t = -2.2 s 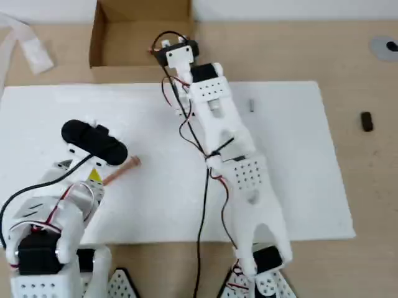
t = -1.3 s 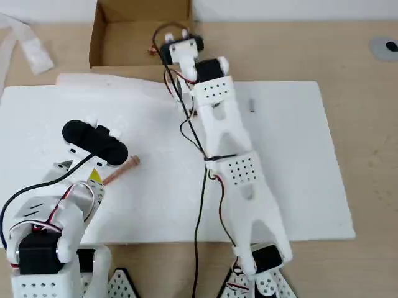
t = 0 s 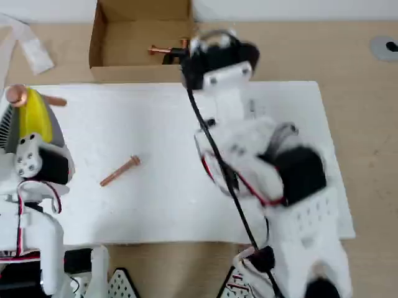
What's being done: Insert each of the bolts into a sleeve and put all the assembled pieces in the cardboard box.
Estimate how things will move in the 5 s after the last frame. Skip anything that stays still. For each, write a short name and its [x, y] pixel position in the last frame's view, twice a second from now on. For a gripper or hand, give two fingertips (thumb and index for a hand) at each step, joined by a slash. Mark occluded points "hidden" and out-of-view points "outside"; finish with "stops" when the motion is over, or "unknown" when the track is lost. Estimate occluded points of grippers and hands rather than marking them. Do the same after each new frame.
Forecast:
copper bolt: [36, 98] [94, 93] [151, 88] [158, 100] [161, 105] [165, 101] [172, 106] [176, 111] [181, 120] [191, 123] [206, 106]
black sleeve: hidden hidden [172, 134] [175, 133] [178, 131] [182, 130] [184, 132] [185, 133] [186, 136] [193, 131] [207, 112]
black sleeve: hidden hidden hidden hidden hidden hidden hidden [384, 130] [364, 129] [346, 129] [331, 129]
left gripper: [16, 94]/[29, 89] [75, 87]/[90, 81] [133, 79]/[151, 74] [140, 90]/[158, 86] [144, 92]/[162, 90] [148, 87]/[166, 87] [157, 92]/[175, 94] [162, 99]/[181, 101] [164, 106]/[189, 110] [148, 116]/[173, 122] [119, 119]/[126, 120]
right gripper: [210, 98]/[223, 94] [188, 117]/[201, 111] [165, 137]/[179, 129] [168, 135]/[181, 127] [171, 132]/[184, 123] [174, 132]/[188, 120] [176, 134]/[189, 122] [177, 135]/[190, 122] [178, 136]/[192, 124] [186, 130]/[199, 119] [199, 110]/[214, 103]

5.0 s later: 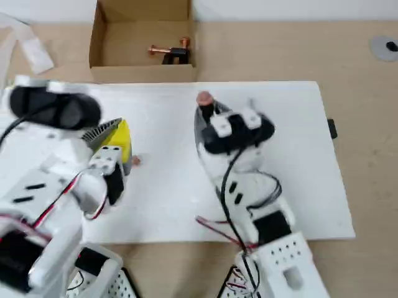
copper bolt: [206, 106] hidden hidden hidden hidden [185, 57] stops
copper bolt: [121, 171] [121, 171] [121, 171] [121, 171] [121, 171] [121, 171] [121, 171] [121, 171] hidden [104, 157] [103, 157]
black sleeve: [207, 112] hidden hidden hidden hidden [185, 64] stops
copper bolt in black sleeve: [169, 52] [169, 52] [169, 52] [169, 52] [165, 51] [156, 52] stops
copper bolt in black sleeve: [184, 52] hidden hidden hidden hidden [174, 52] stops
left gripper: [119, 119]/[126, 120] [121, 138]/[127, 140] [123, 144]/[129, 147] [121, 149]/[134, 153] [121, 155]/[140, 162] [117, 164]/[133, 175] [117, 165]/[135, 178] [119, 161]/[138, 175] [115, 142]/[132, 154] [104, 124]/[116, 134] [100, 130]/[114, 140]
right gripper: [199, 110]/[214, 103] [176, 63]/[189, 58] [176, 49]/[189, 45] [184, 52]/[196, 49] [183, 55]/[197, 52] [202, 55]/[220, 53] [249, 60]/[266, 60] [292, 65]/[307, 67] [292, 66]/[307, 68] [291, 66]/[306, 68] [287, 64]/[302, 66]

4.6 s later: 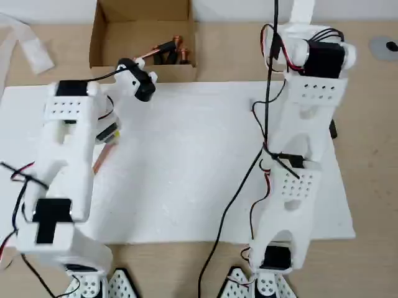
copper bolt: [104, 157] [103, 157] [104, 158] [105, 158] [103, 155] [88, 132] [74, 117] [79, 131] [88, 138] [99, 154] [101, 161]
left gripper: [104, 125]/[118, 135] [99, 132]/[113, 142] [101, 137]/[116, 147] [103, 143]/[119, 152] [101, 145]/[118, 152] [85, 131]/[100, 132] [70, 121]/[84, 118] [75, 130]/[87, 127] [84, 137]/[96, 135] [95, 154]/[106, 153] [97, 163]/[107, 161]
right gripper: [290, 65]/[305, 68] [286, 64]/[301, 66] [286, 64]/[301, 66] [285, 64]/[300, 65] [285, 66]/[300, 67] [287, 77]/[302, 79] [289, 94]/[303, 95] [277, 131]/[291, 131] [259, 147]/[271, 146] [250, 155]/[262, 154] [246, 161]/[259, 159]

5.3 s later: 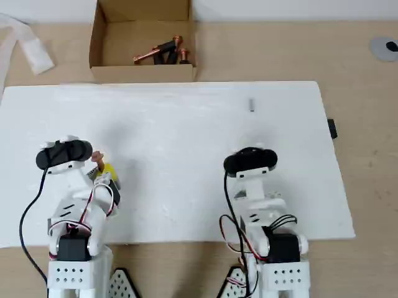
black sleeve: [331, 129] [331, 129] [336, 129] [341, 129] [346, 130] hidden [244, 141] [241, 133] [239, 127] stops
human hand: outside outside outside outside [345, 140]/[347, 122] [265, 157]/[259, 139] [295, 190]/[291, 159] outside outside outside outside

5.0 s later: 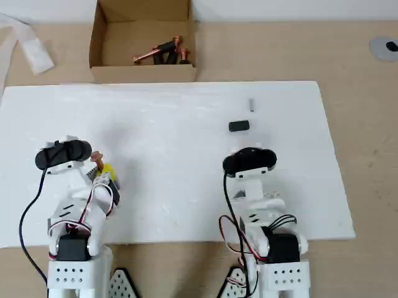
copper bolt: [100, 163] [100, 163] [100, 163] [100, 163] [100, 163] [100, 163] [100, 163] [100, 163] [96, 164] [88, 160] [90, 146]
left gripper: [96, 167]/[107, 163] [96, 167]/[107, 163] [96, 167]/[107, 163] [96, 167]/[107, 163] [96, 167]/[107, 163] [96, 167]/[107, 163] [96, 167]/[107, 163] [96, 167]/[107, 163] [93, 167]/[103, 164] [84, 162]/[95, 158] [84, 145]/[97, 142]
right gripper: [244, 164]/[256, 162] [247, 151]/[260, 148] [251, 139]/[264, 135] [235, 134]/[245, 120] [239, 131]/[244, 114] [242, 132]/[245, 116] [240, 133]/[243, 118] [237, 132]/[240, 120] [231, 132]/[234, 121] [222, 128]/[227, 118] [217, 124]/[227, 116]

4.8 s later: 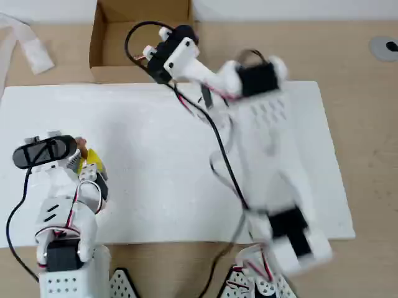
copper bolt: [84, 152] [99, 137] [116, 130] [132, 129] [148, 128] [158, 127] [163, 125] [169, 124] [170, 123] [174, 123] [176, 132]
black sleeve: hidden [225, 122] [216, 126] [200, 133] [184, 139] [178, 142] [179, 142] [179, 142] [180, 142] hidden hidden
left gripper: [79, 151]/[91, 149] [92, 136]/[107, 131] [106, 128]/[123, 124] [121, 126]/[139, 123] [136, 124]/[155, 121] [146, 121]/[164, 120] [151, 119]/[169, 118] [157, 116]/[173, 116] [159, 114]/[176, 115] [166, 116]/[180, 118] [168, 122]/[184, 125]
right gripper: [216, 122]/[225, 114] [219, 125]/[231, 118] [210, 131]/[224, 124] [193, 137]/[208, 129] [177, 144]/[192, 134] [171, 147]/[185, 136] stops

